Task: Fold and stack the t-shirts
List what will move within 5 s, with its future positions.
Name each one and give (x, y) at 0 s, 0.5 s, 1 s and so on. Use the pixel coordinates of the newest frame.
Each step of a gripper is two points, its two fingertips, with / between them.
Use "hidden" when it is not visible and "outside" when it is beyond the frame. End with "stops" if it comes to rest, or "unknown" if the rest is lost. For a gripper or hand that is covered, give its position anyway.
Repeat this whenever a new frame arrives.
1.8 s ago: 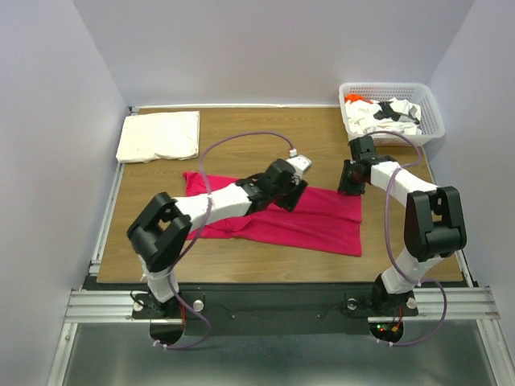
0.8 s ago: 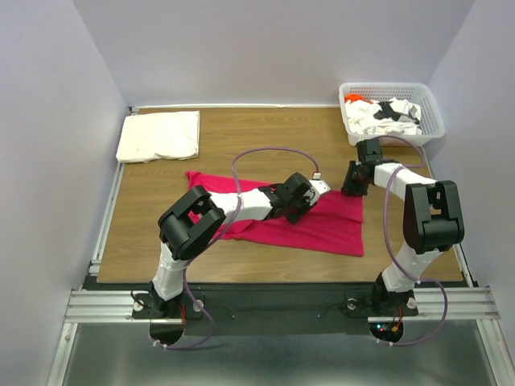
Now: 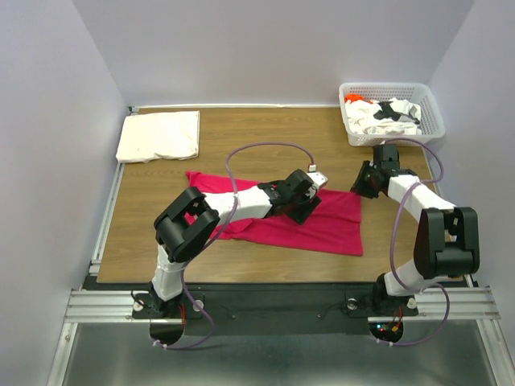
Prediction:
robot's left gripper: (292, 205)/(305, 217) (248, 171)/(261, 173) (219, 187)/(231, 186) (216, 182)/(232, 180) (203, 184)/(222, 179) (198, 213)/(216, 207) (207, 210)/(226, 205) (194, 217)/(212, 210) (186, 210)/(204, 203) (184, 212)/(196, 206) (178, 219)/(188, 214)
robot's right gripper: (351, 190)/(355, 192) (347, 214)/(351, 216) (351, 215)/(355, 217) (356, 216)/(360, 219) (339, 203)/(343, 205) (331, 223)/(335, 225) (331, 224)/(335, 226) (336, 230)/(340, 232) (340, 228)/(345, 230) (337, 225)/(341, 227) (346, 230)/(350, 232)

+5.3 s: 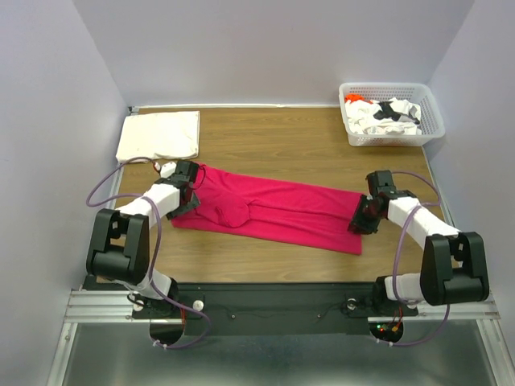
pink t-shirt: (269, 209) (269, 209) (269, 209) (269, 209) (269, 209) (269, 209) (269, 209) (269, 209) (273, 207) (283, 203) (279, 193)
robot's left gripper: (172, 215)/(188, 207) (158, 194)/(181, 181) (151, 200)/(174, 186) (149, 196)/(172, 182) (150, 196)/(173, 182) (151, 196)/(174, 183) (159, 196)/(182, 184) (204, 198)/(223, 191) (216, 201)/(233, 196) (235, 168)/(252, 166) (250, 143)/(268, 145)
robot's right gripper: (350, 228)/(354, 231) (275, 193)/(279, 192) (220, 205)/(224, 203) (215, 214)/(216, 213) (206, 202)/(206, 202) (205, 202)/(208, 200) (228, 188)/(235, 183) (303, 193)/(312, 192) (318, 211)/(326, 210) (317, 227)/(326, 228) (297, 233)/(307, 234)

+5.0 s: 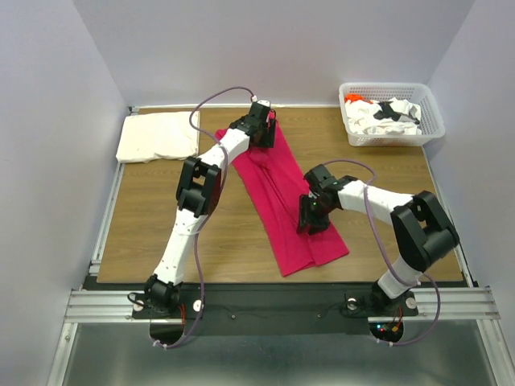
pink t-shirt: (279, 193) (272, 190) (272, 189) (267, 192) (263, 195) (263, 195) (263, 195) (263, 195) (263, 195) (262, 198) (259, 197)
robot's left gripper: (250, 143)/(268, 145) (236, 132)/(258, 134) (213, 129)/(240, 122) (199, 207)/(224, 196) (211, 237)/(235, 226) (240, 272)/(260, 267) (243, 273)/(258, 270) (249, 273)/(256, 271) (253, 272)/(255, 272) (247, 280)/(249, 280) (249, 270)/(250, 269)
robot's right gripper: (297, 233)/(307, 234) (288, 221)/(297, 221) (279, 245)/(282, 244) (270, 262)/(273, 261) (256, 255)/(263, 251) (318, 234)/(328, 234) (319, 250)/(329, 250) (315, 254)/(324, 254) (309, 260)/(317, 260) (315, 263)/(315, 263) (312, 240)/(312, 240)

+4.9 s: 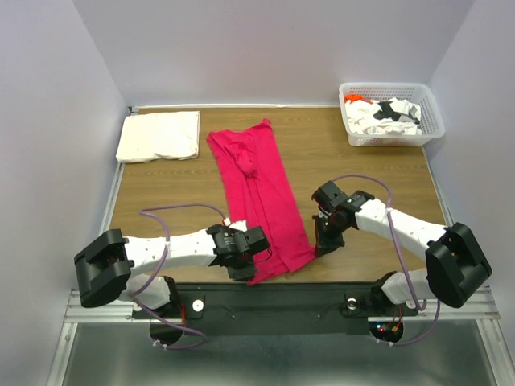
pink t-shirt: (260, 201) (257, 182) (253, 175) stops
robot's left gripper: (248, 278)/(250, 278) (232, 220)/(233, 219) (221, 189)/(222, 189) (223, 185)/(224, 184) (224, 188)/(225, 188) (212, 189)/(231, 185) (235, 192)/(243, 190) (246, 212)/(251, 211) (247, 212)/(252, 212) (238, 206)/(246, 205) (231, 194)/(239, 193)
robot's right gripper: (317, 255)/(317, 255) (301, 205)/(301, 205) (289, 177)/(289, 177) (290, 178)/(290, 178) (289, 174)/(289, 174) (284, 175)/(291, 174) (273, 177)/(274, 176) (268, 188)/(268, 188) (258, 160)/(259, 160) (270, 156)/(272, 156) (285, 180)/(287, 180)

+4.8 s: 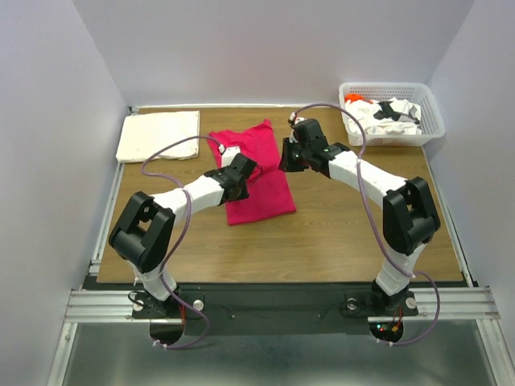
pink t-shirt: (253, 173) (252, 172) (251, 171) (251, 171) (251, 171) (254, 175) (260, 183) (265, 189) stops
robot's left gripper: (232, 195)/(240, 194) (227, 188)/(234, 187) (225, 170)/(233, 169) (215, 162)/(228, 160) (213, 188)/(230, 183) (227, 213)/(234, 211) (227, 233)/(244, 229) (221, 240)/(237, 237) (227, 237)/(237, 235) (238, 234)/(238, 234) (238, 234)/(238, 234)
robot's right gripper: (279, 168)/(282, 168) (288, 183)/(290, 183) (288, 188)/(290, 188) (275, 179)/(277, 179) (270, 191)/(272, 191) (278, 210)/(280, 210) (293, 225)/(302, 226) (305, 227)/(321, 229) (302, 231)/(315, 232) (293, 231)/(304, 232) (297, 232)/(299, 233)

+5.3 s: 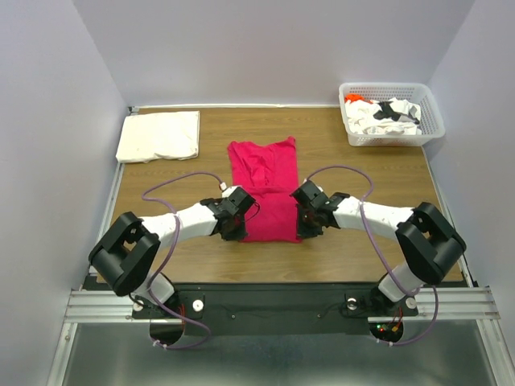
pink t-shirt: (265, 191) (278, 224) (275, 204) (275, 194) (272, 186) (273, 185) (276, 197) (280, 218) (282, 213) stops
robot's left gripper: (240, 239)/(240, 239) (246, 274)/(247, 274) (244, 216)/(244, 216) (239, 189)/(239, 189) (235, 174)/(236, 174) (237, 170)/(237, 170) (245, 190)/(245, 190) (245, 199)/(245, 199) (252, 189)/(252, 189) (248, 187)/(254, 187) (246, 173)/(260, 173)
robot's right gripper: (300, 238)/(300, 238) (321, 267)/(321, 267) (311, 211)/(311, 211) (311, 180)/(311, 180) (304, 165)/(304, 165) (299, 168)/(299, 168) (301, 195)/(301, 195) (309, 195)/(309, 195) (314, 201)/(314, 201) (316, 190)/(318, 190) (306, 177)/(313, 177)

